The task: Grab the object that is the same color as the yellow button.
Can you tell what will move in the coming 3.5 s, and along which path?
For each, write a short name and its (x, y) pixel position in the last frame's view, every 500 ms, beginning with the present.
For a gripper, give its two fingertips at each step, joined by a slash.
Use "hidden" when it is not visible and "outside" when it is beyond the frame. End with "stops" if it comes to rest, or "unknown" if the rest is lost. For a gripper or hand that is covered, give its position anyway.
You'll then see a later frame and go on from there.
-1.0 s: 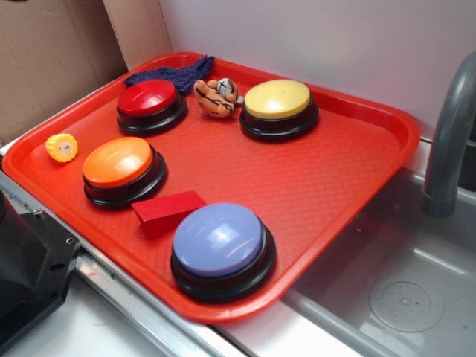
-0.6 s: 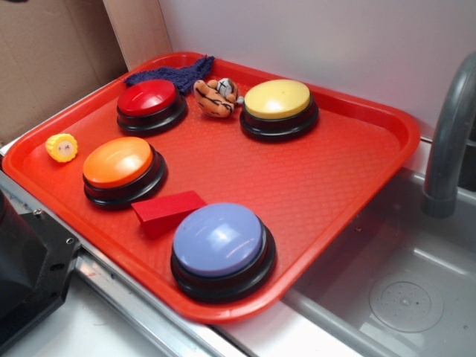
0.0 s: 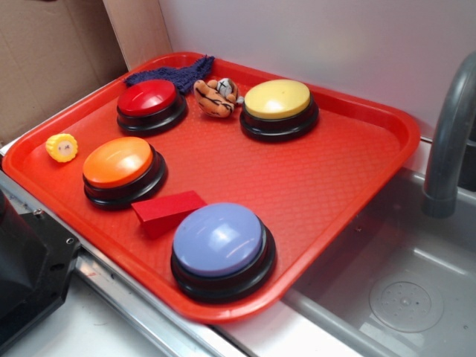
robot's right gripper: outside outside/(20, 28) outside/(27, 66) (7, 113)/(65, 94) (13, 139)/(68, 121) (38, 155)/(87, 135) (39, 155)/(82, 137) (49, 153)/(87, 139)

